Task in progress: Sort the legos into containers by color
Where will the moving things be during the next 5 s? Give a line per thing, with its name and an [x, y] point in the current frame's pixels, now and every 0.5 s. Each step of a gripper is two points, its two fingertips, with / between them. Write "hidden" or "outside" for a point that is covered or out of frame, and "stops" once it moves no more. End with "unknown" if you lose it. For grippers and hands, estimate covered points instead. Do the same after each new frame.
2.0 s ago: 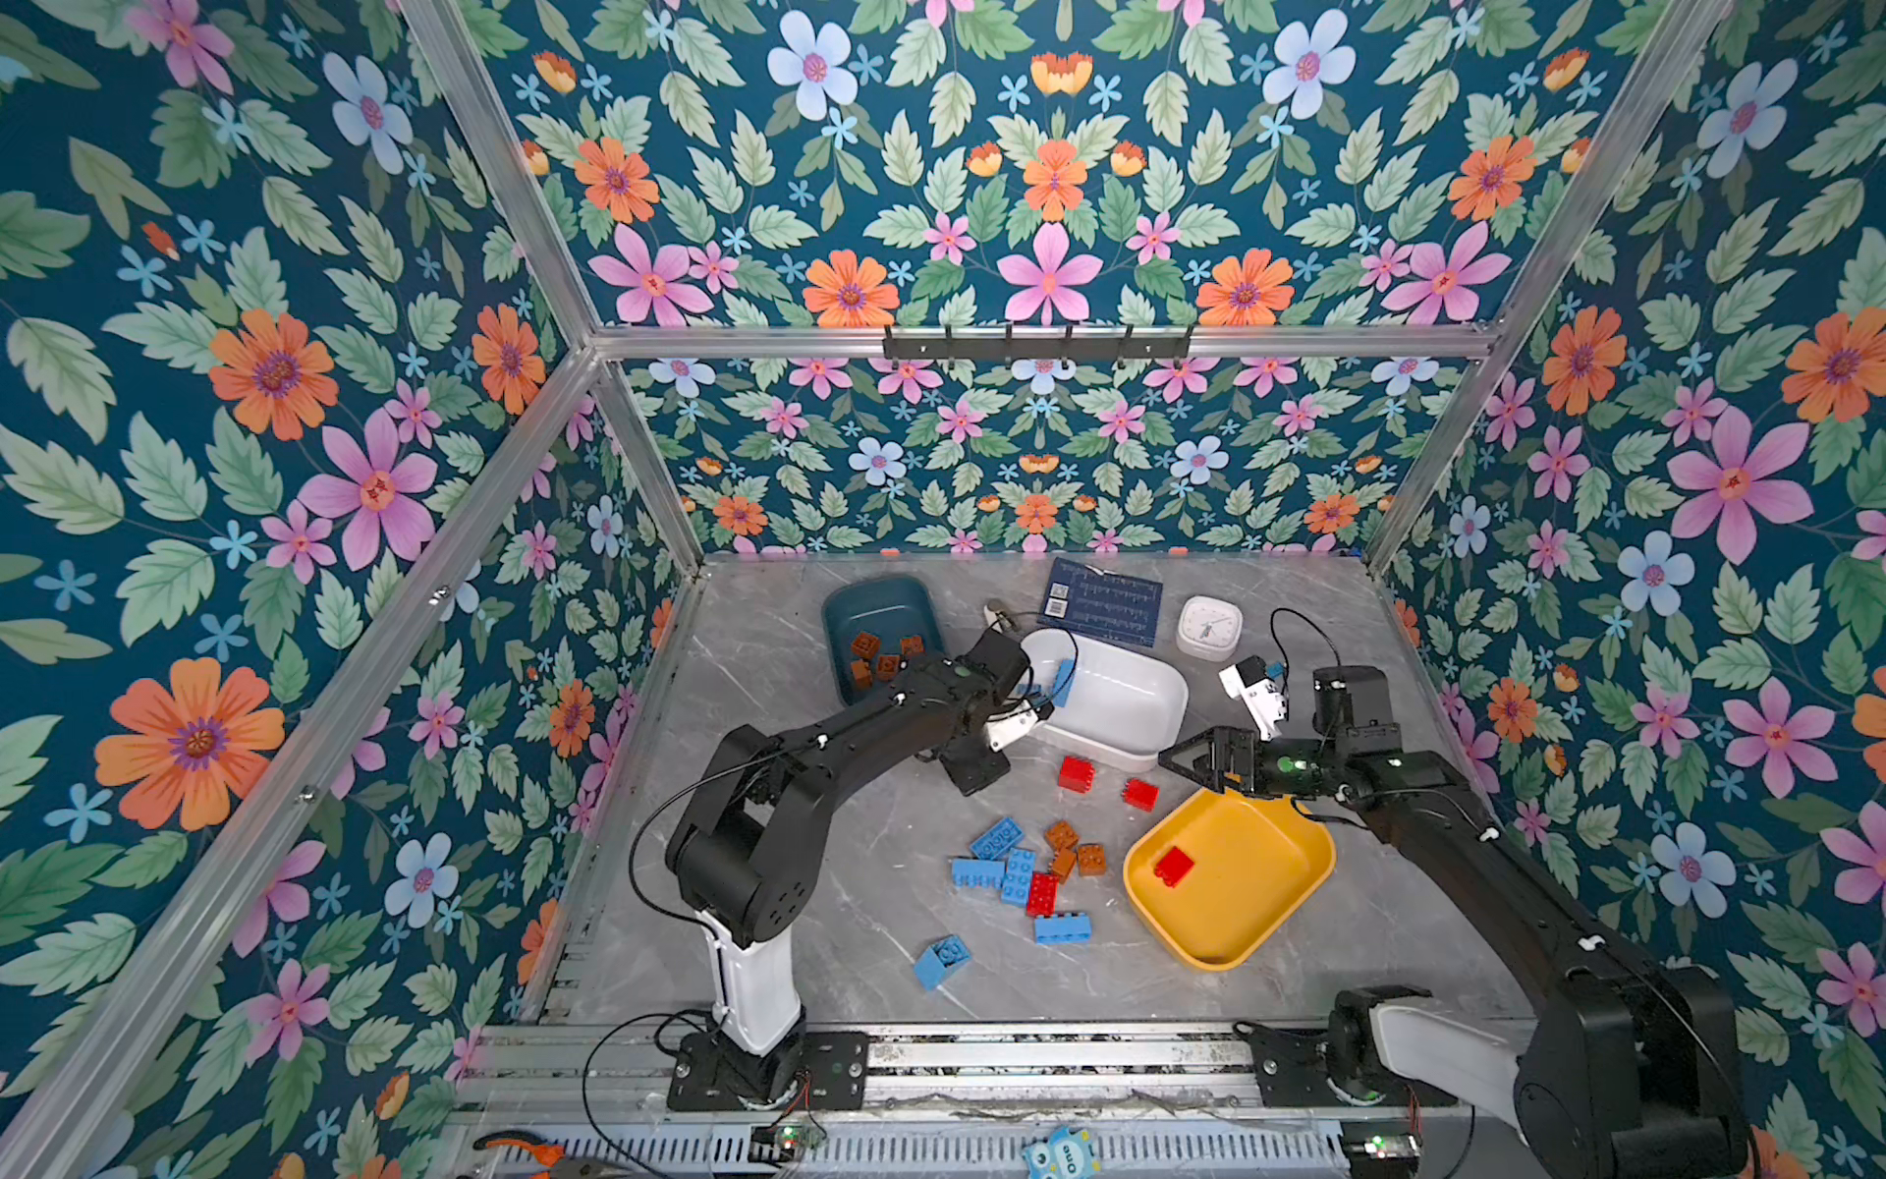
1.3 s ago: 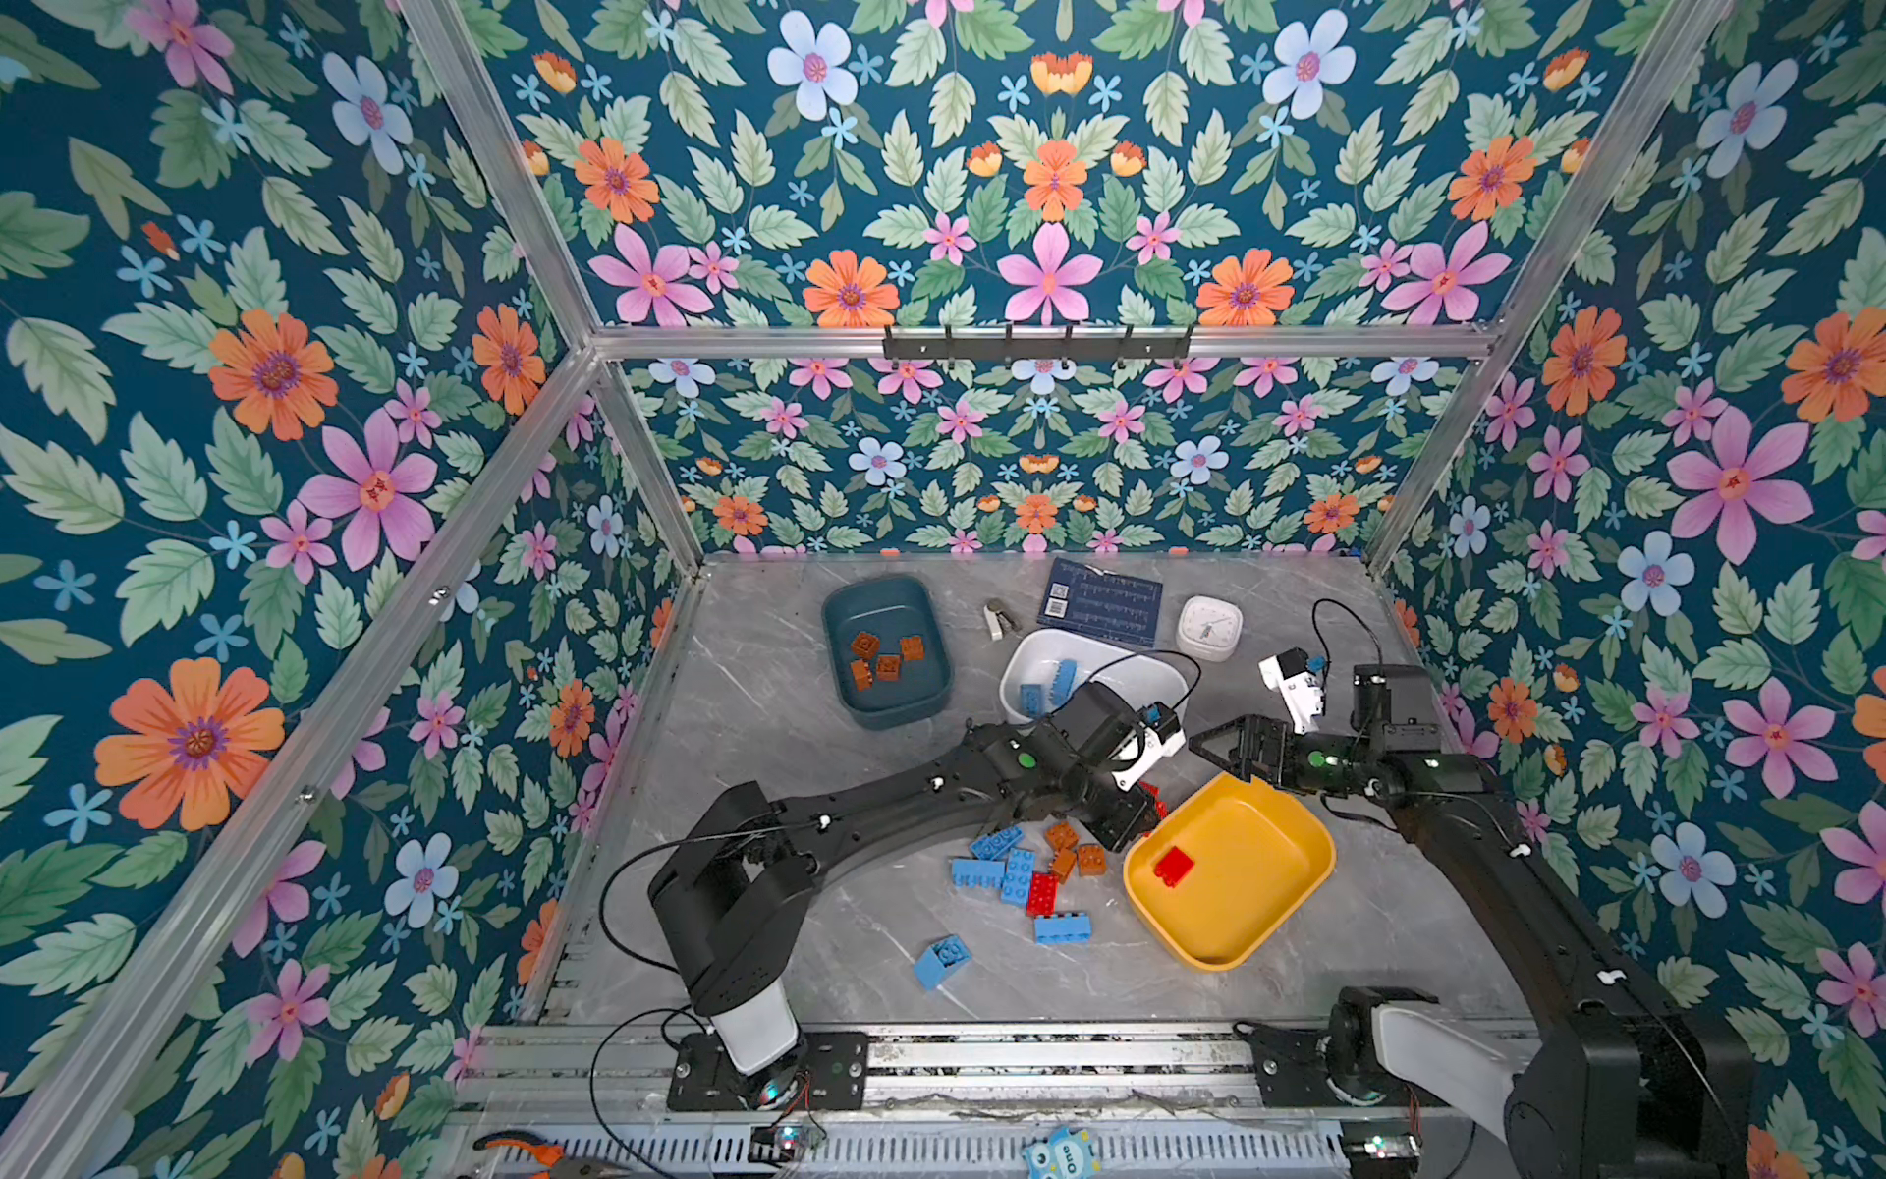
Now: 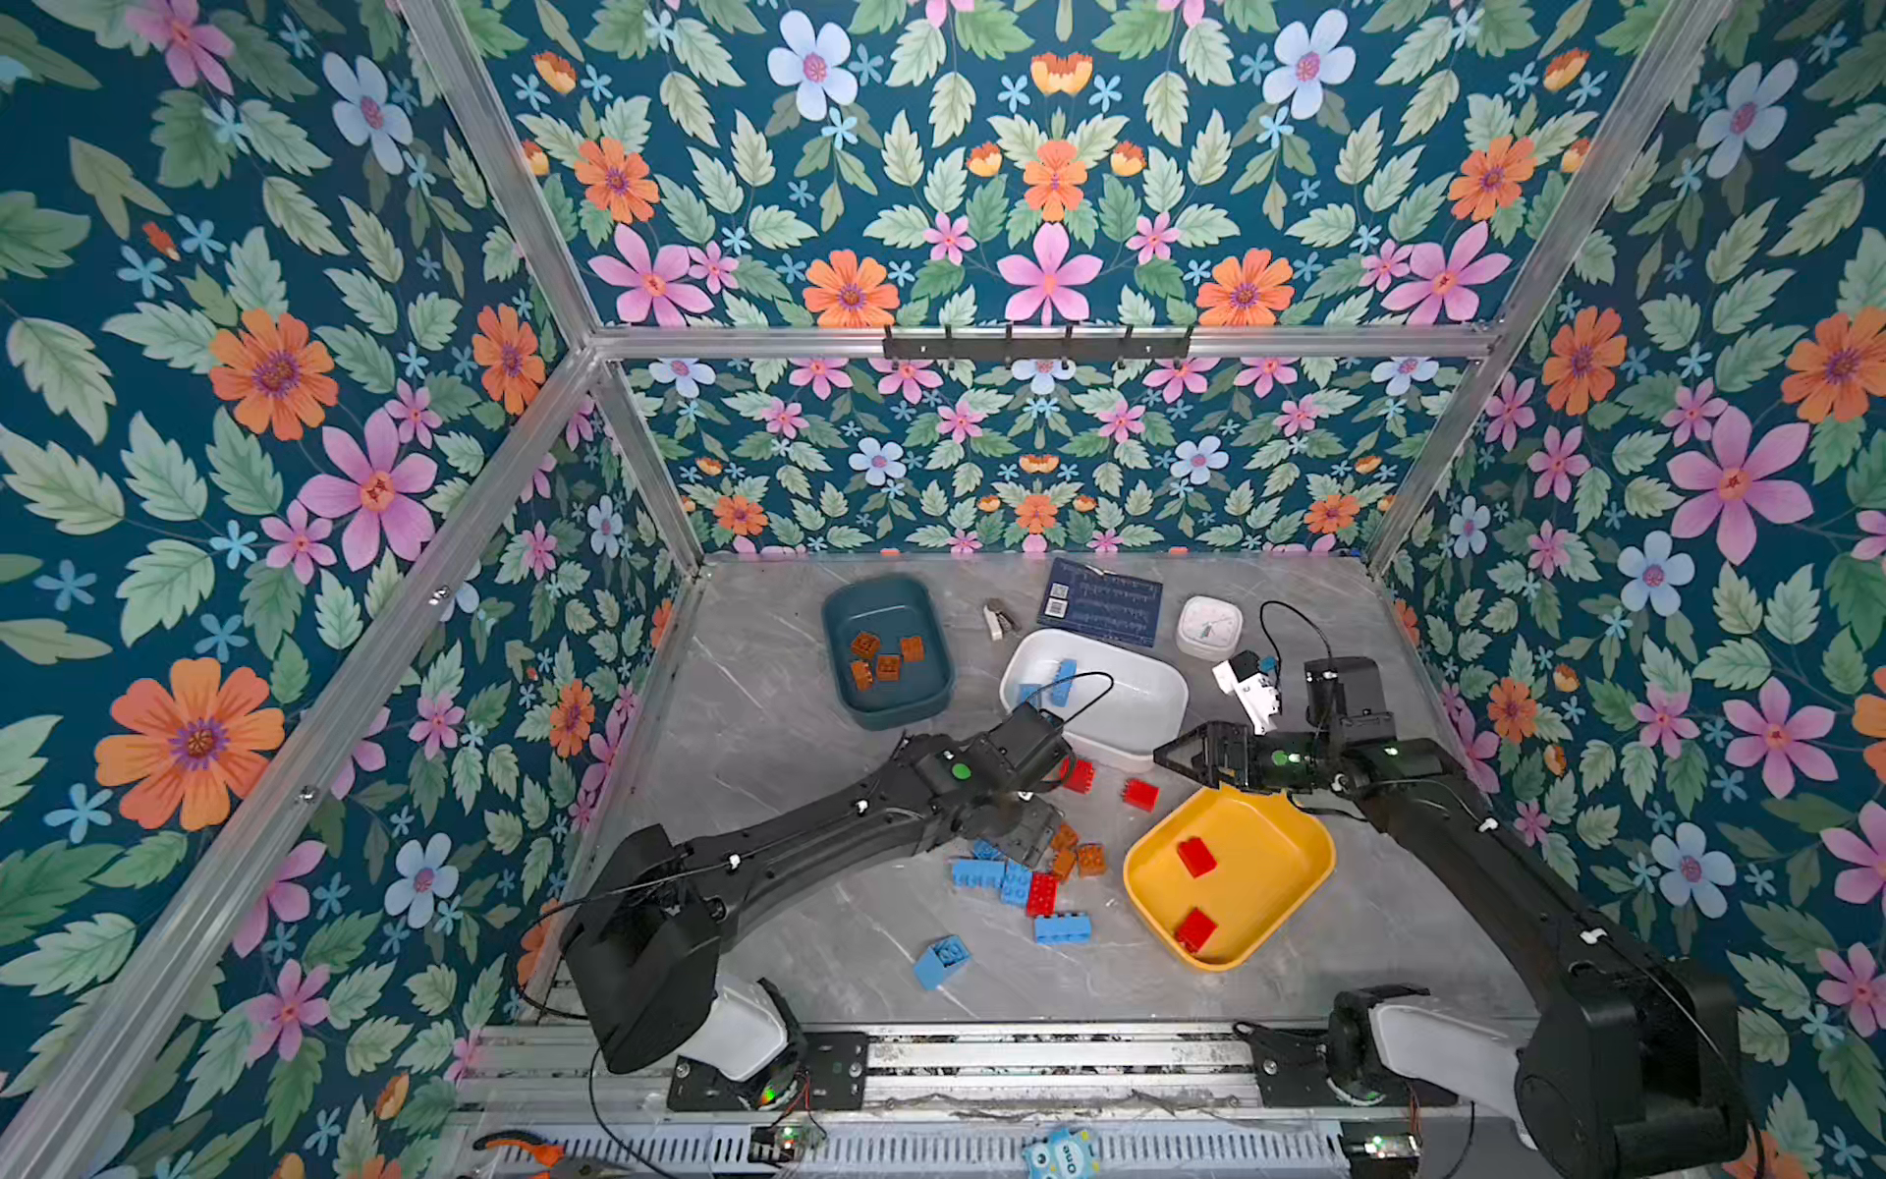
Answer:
blue rectangular lego brick: [996, 837] hidden hidden hidden hidden hidden hidden [1046, 672] stops
robot's left gripper: [992, 803]/[1042, 836] [967, 813]/[1007, 842] [970, 828]/[1006, 855] [977, 828]/[993, 840] [1005, 754]/[1023, 766] [1020, 672]/[1037, 680] [1017, 655]/[1054, 668] [983, 734]/[1031, 748] [961, 840]/[1006, 827] [955, 882]/[986, 859] [968, 878]/[979, 869]

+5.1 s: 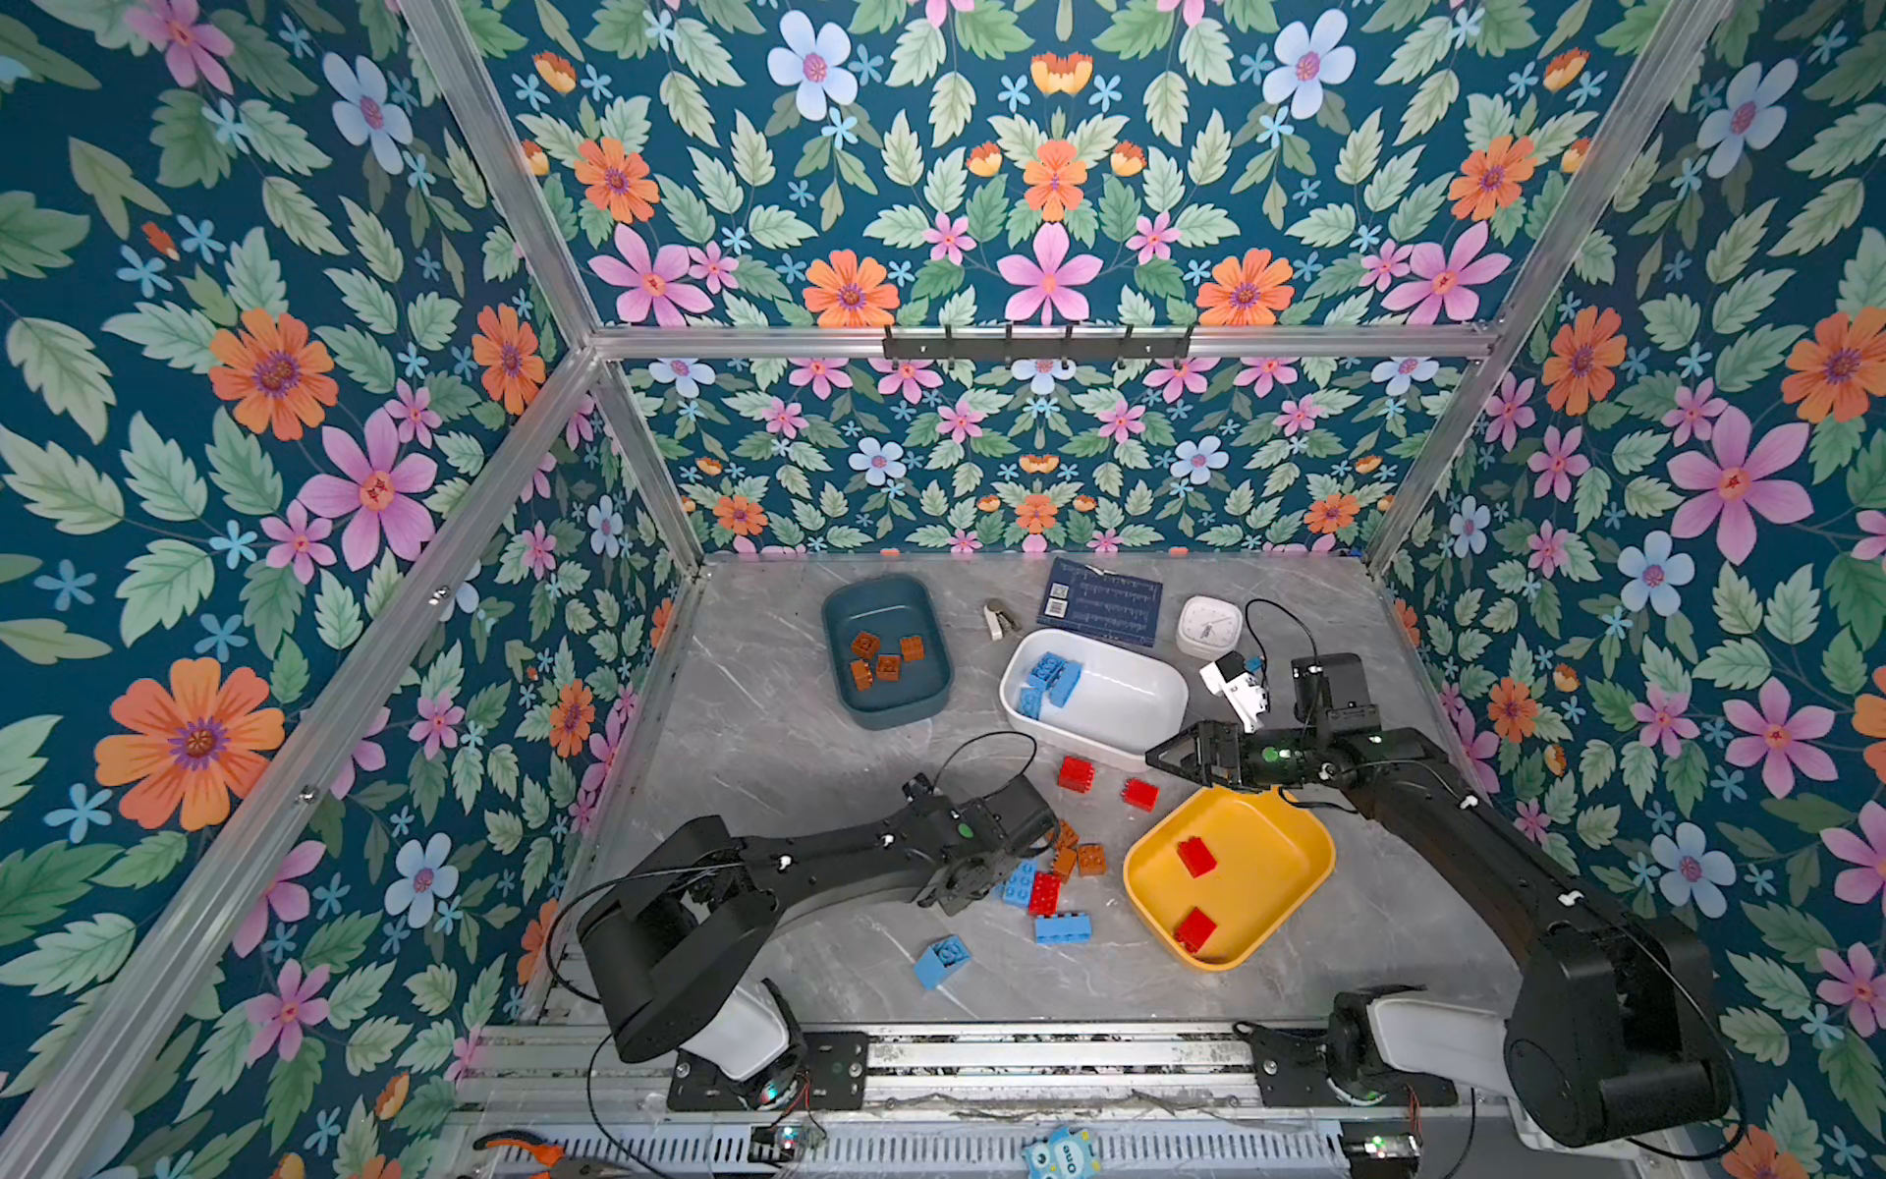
robot's left gripper: [969, 871]/[982, 861] [996, 711]/[1012, 707] [1022, 669]/[1036, 667] [1015, 684]/[1050, 673] [982, 712]/[1036, 709] [947, 844]/[1007, 869] [912, 933]/[971, 962] [918, 959]/[958, 980] [937, 937]/[958, 948] [1015, 760]/[1037, 767] [1076, 673]/[1095, 678]

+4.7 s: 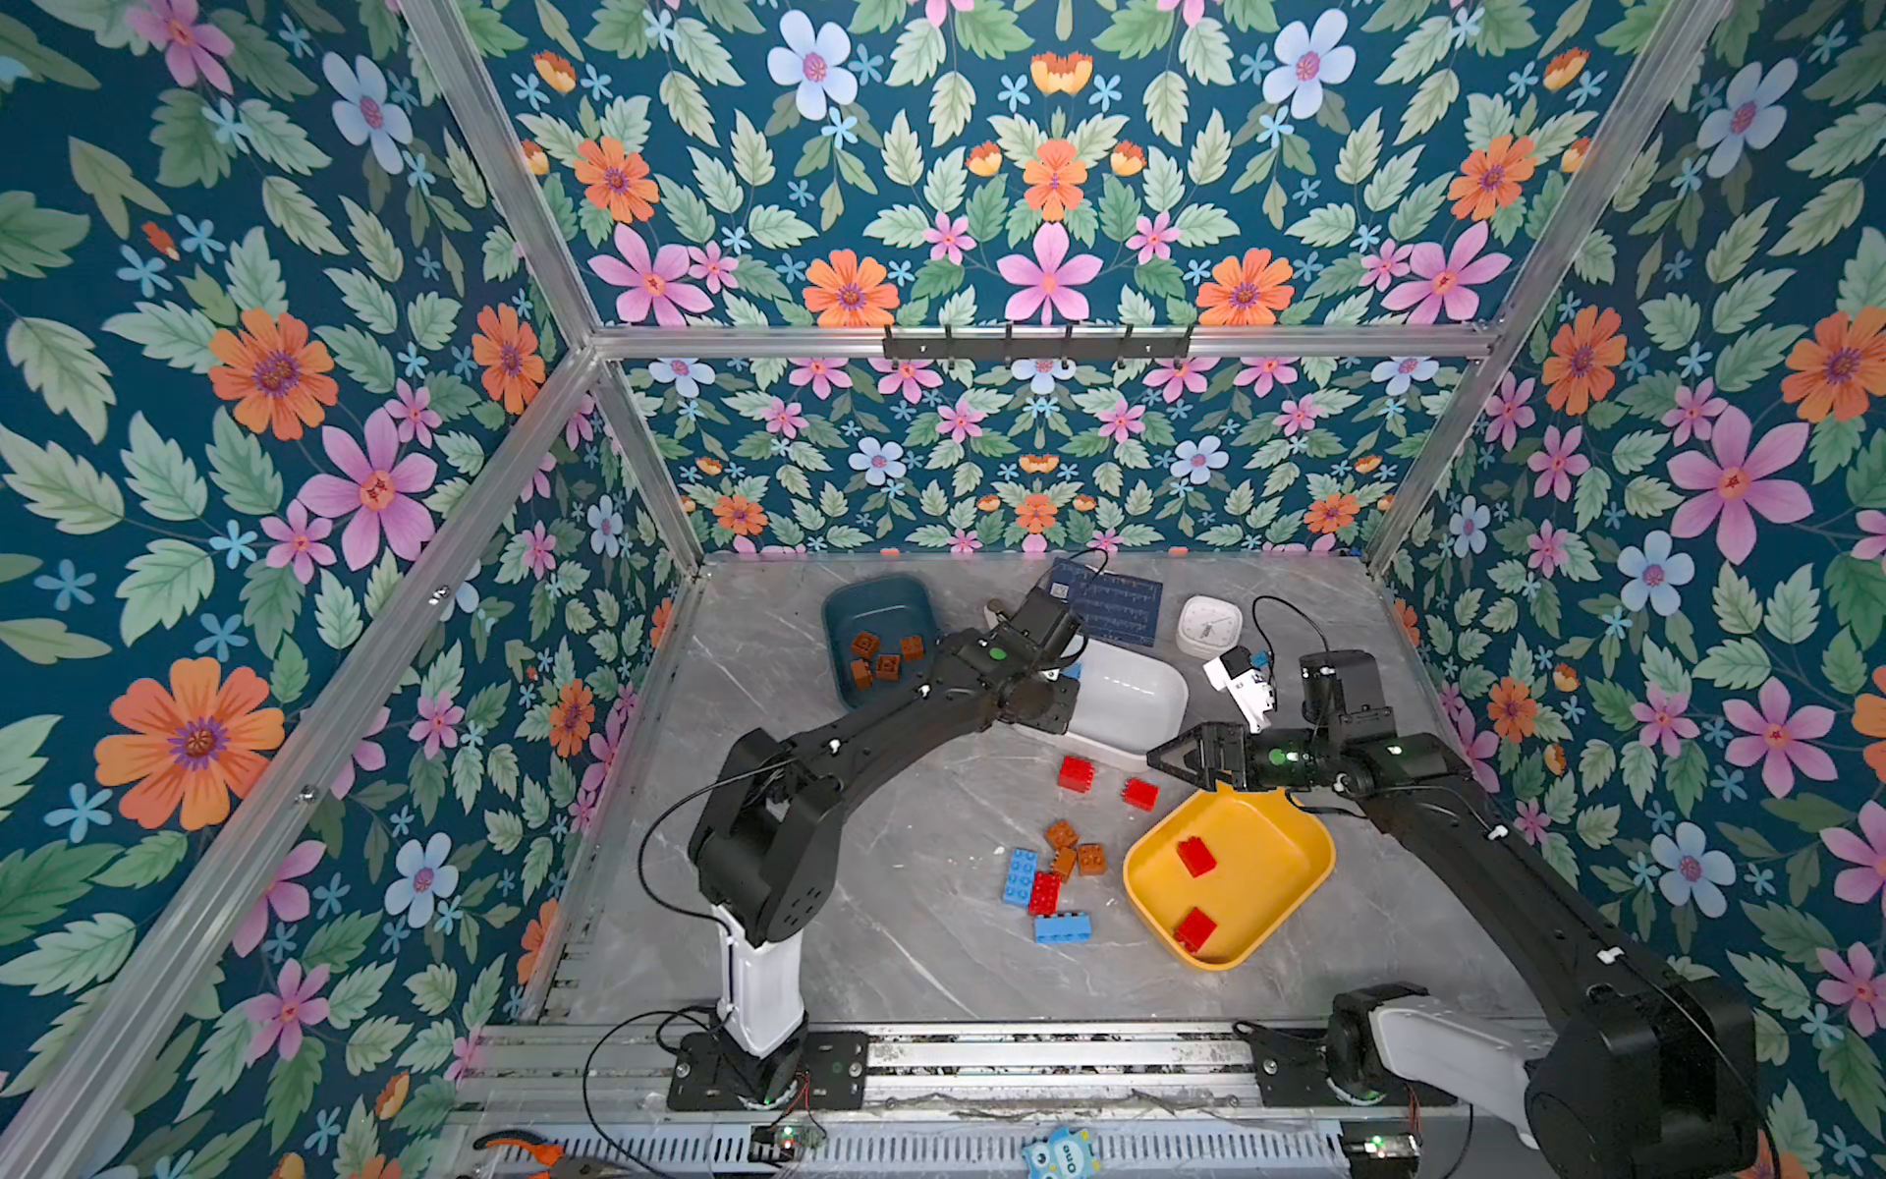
robot's left gripper: [1042, 704]/[1062, 710] [1088, 673]/[1106, 677] [1072, 668]/[1114, 675] [1062, 726]/[1113, 741] [1046, 779]/[1100, 786] [1037, 775]/[1088, 781] [999, 778]/[1050, 786] [1026, 769]/[1077, 778] [1037, 767]/[1061, 772] [1063, 755]/[1084, 760] [1154, 829]/[1177, 837]
robot's right gripper: [1149, 757]/[1183, 760] [1162, 739]/[1209, 741] [1171, 732]/[1222, 732] [1159, 731]/[1206, 732] [1156, 731]/[1200, 732] [1156, 733]/[1200, 733] [1156, 733]/[1200, 734] [1156, 733]/[1200, 733] [1157, 735]/[1201, 736] [1164, 735]/[1209, 736] [1183, 733]/[1229, 739]

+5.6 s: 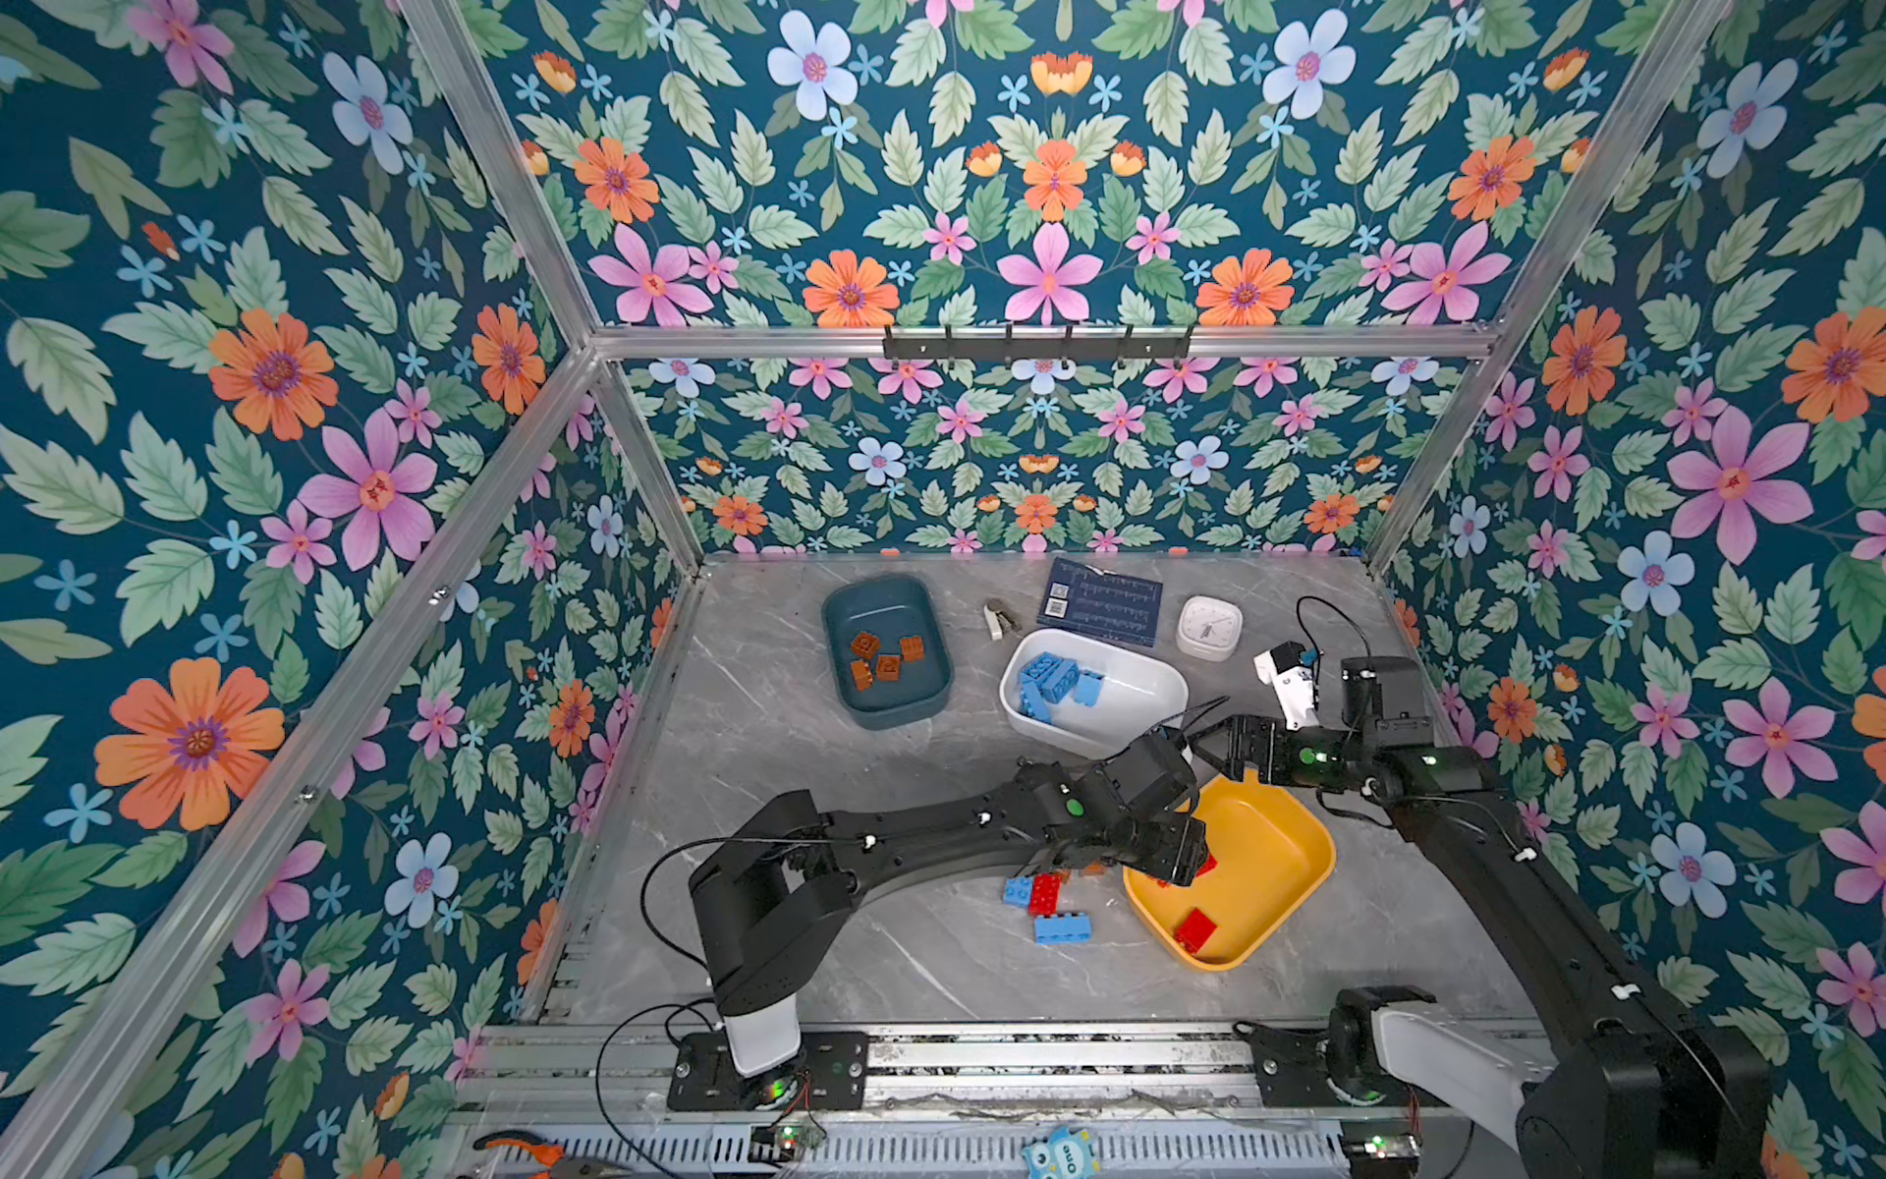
blue rectangular lego brick: [1020, 875] [1020, 875] [1020, 875] [1013, 879] [1006, 883] hidden hidden hidden [1070, 710] [1084, 717] [1087, 719]
robot's left gripper: [1153, 836]/[1203, 854] [1036, 822]/[1086, 837] [993, 844]/[1037, 850] [1000, 859]/[1040, 863] [977, 862]/[1013, 868] [985, 888]/[1010, 892] [1002, 819]/[1024, 822] [1045, 695]/[1066, 700] [1071, 689]/[1089, 696] [1048, 695]/[1091, 711] [1045, 779]/[1090, 799]
robot's right gripper: [1188, 741]/[1236, 747] [1179, 747]/[1224, 753] [1157, 763]/[1200, 766] [1156, 769]/[1199, 773] [1155, 768]/[1198, 772] [1154, 769]/[1196, 773] [1153, 759]/[1195, 762] [1159, 743]/[1201, 746] stops

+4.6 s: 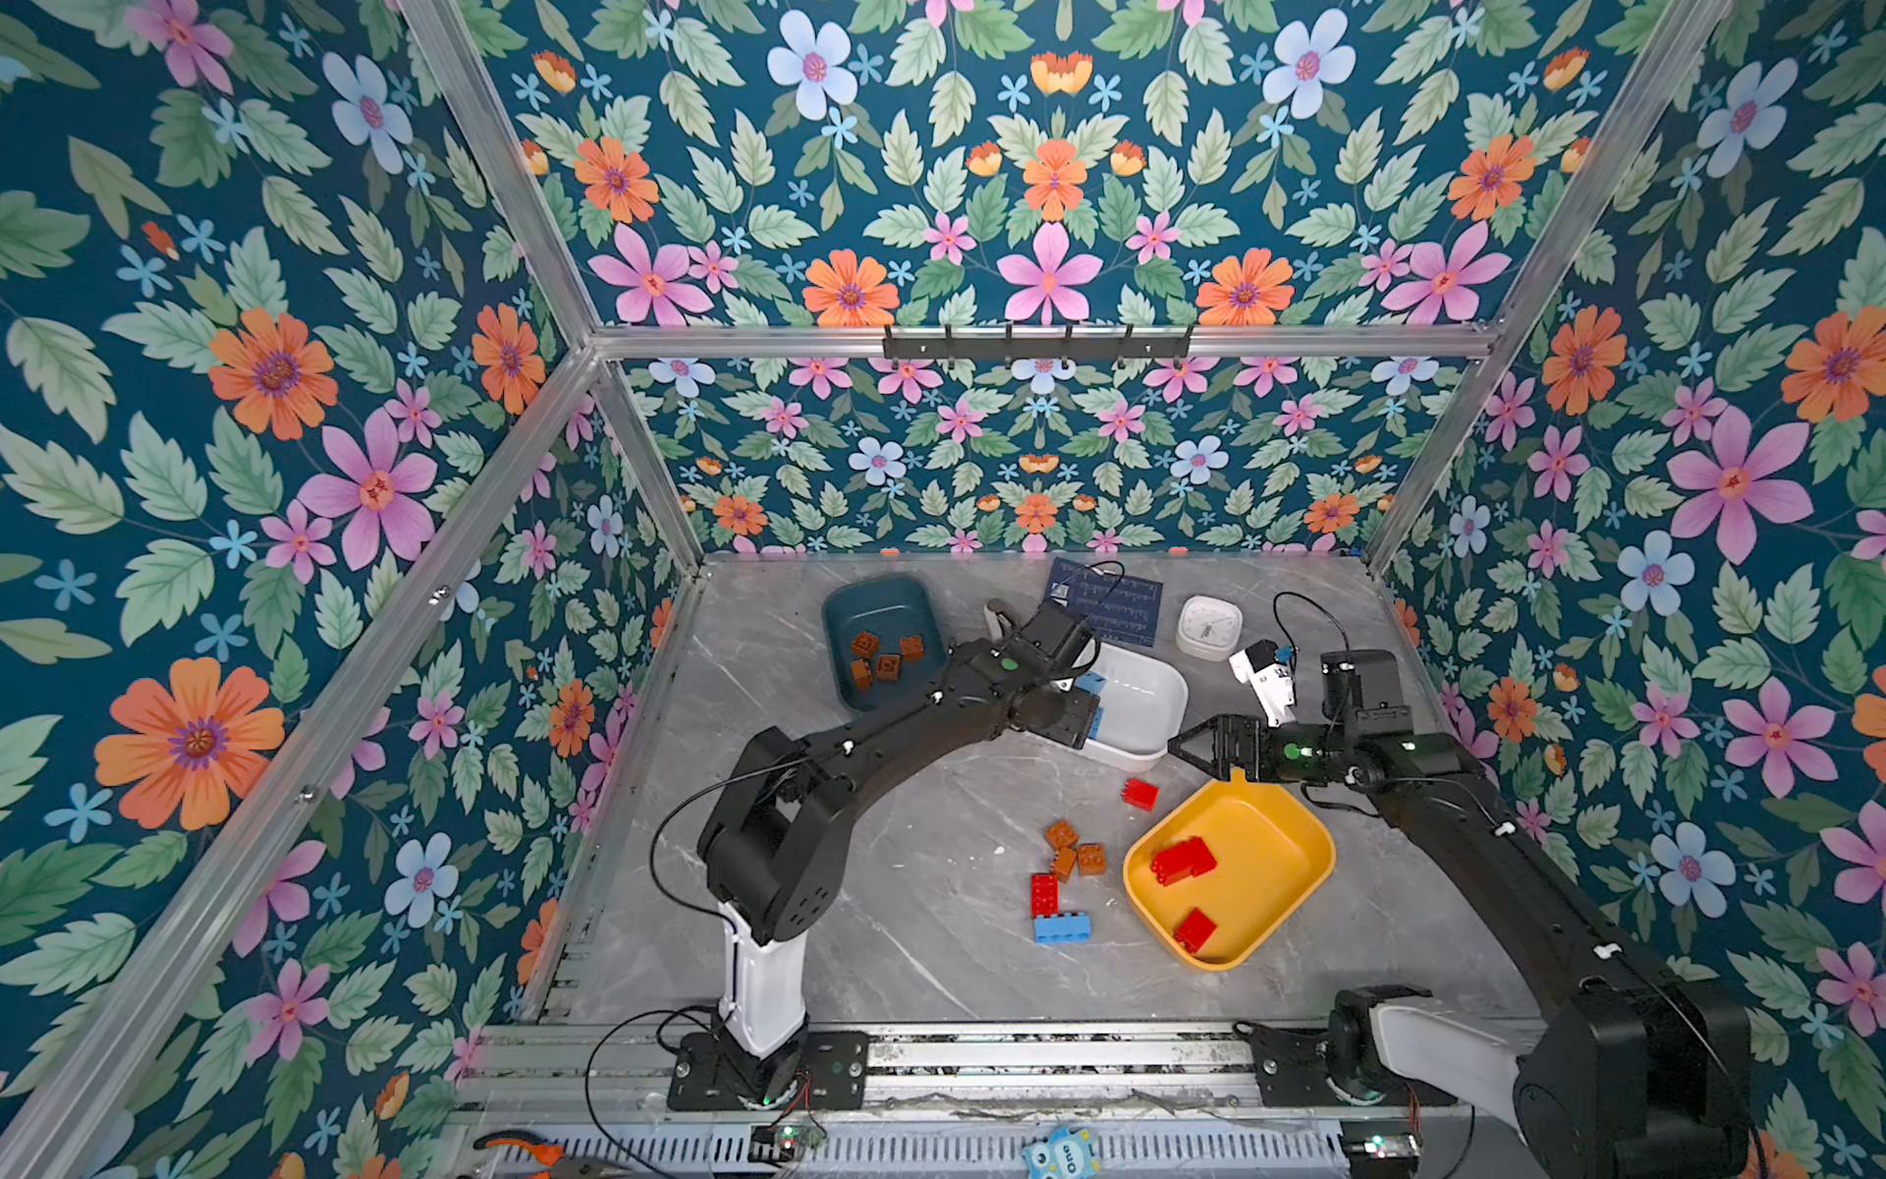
robot's left gripper: [1043, 709]/[1088, 726] [1045, 789]/[1091, 810] [1036, 816]/[1079, 839] [1026, 812]/[1068, 834] [1021, 816]/[1059, 832] [1027, 828]/[1049, 836] [1029, 793]/[1050, 800] [946, 677]/[967, 682] [884, 626]/[903, 629] [871, 615]/[900, 618] [891, 614]/[936, 619]
robot's right gripper: [1170, 745]/[1212, 748] [1167, 751]/[1206, 755] [1167, 755]/[1206, 759] [1166, 756]/[1205, 760] [1166, 757]/[1205, 761] [1166, 758]/[1205, 763] [1166, 757]/[1204, 762] [1143, 743]/[1176, 748] stops

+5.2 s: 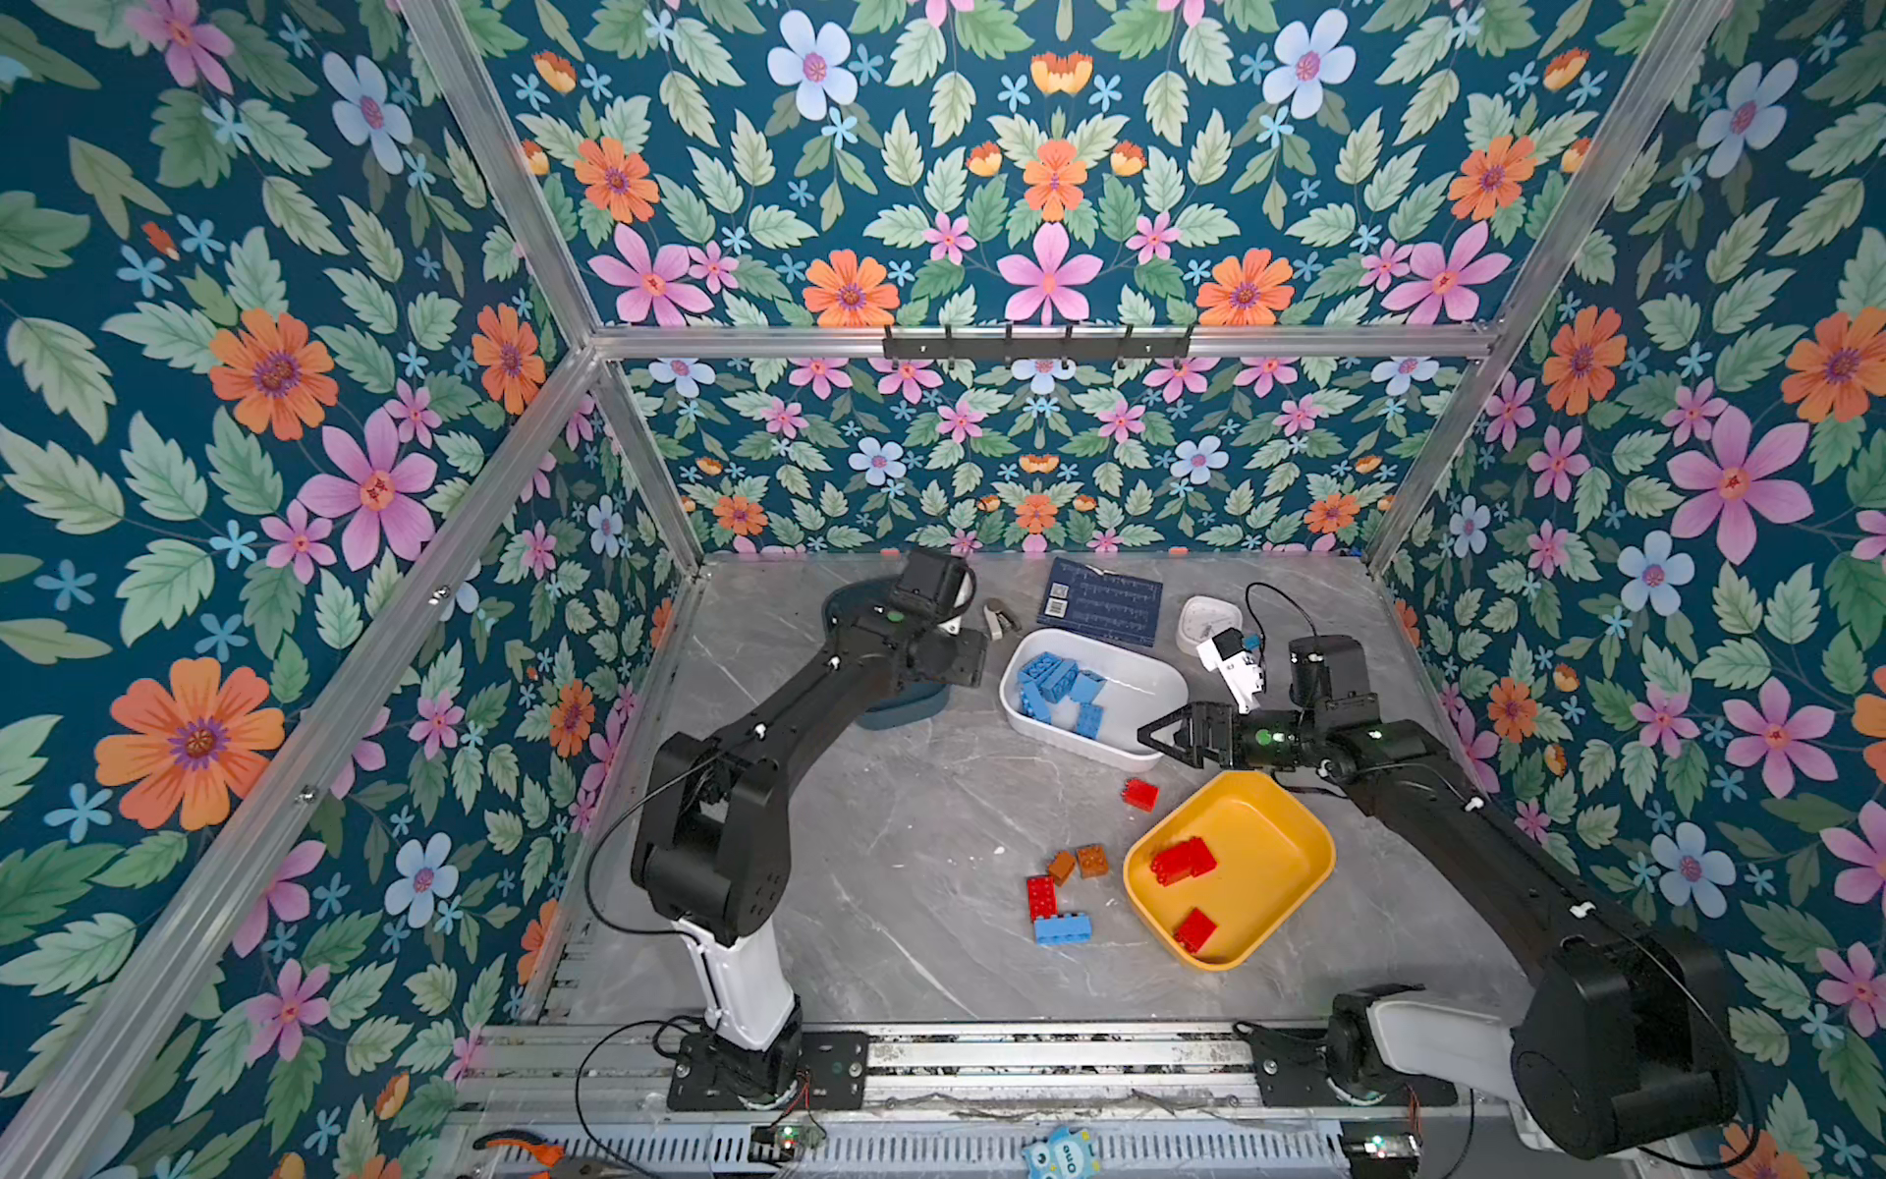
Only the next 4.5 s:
orange square lego brick: [1061, 867] [1061, 867] hidden hidden hidden hidden hidden [919, 693] hidden [919, 693]
robot's left gripper: [932, 653]/[979, 662] [1009, 780]/[1057, 795] [1030, 837]/[1073, 853] [1039, 853]/[1069, 867] [1047, 832]/[1062, 839] [953, 681]/[968, 684] [902, 659]/[916, 661] [885, 661]/[931, 666] [945, 751]/[994, 757] [1001, 849]/[1049, 849]
robot's right gripper: [1140, 734]/[1174, 738] [1142, 747]/[1178, 752] [1148, 765]/[1187, 769] stops

